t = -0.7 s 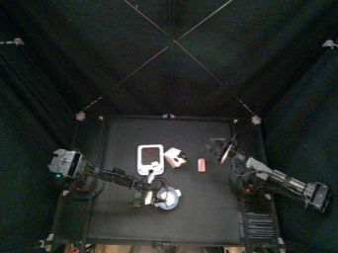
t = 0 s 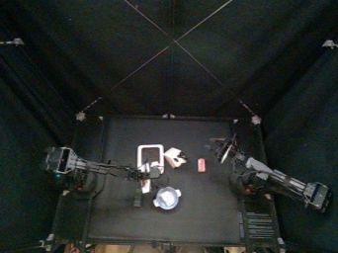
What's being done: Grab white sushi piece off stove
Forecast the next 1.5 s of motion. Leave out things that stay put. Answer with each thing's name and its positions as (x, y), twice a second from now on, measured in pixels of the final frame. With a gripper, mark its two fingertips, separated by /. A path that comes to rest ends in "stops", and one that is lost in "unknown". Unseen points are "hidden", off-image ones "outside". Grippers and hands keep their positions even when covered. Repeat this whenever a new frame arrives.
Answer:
left gripper: (160, 174)/(158, 182) (158, 168)/(157, 176) (157, 162)/(156, 170) (156, 162)/(155, 168)

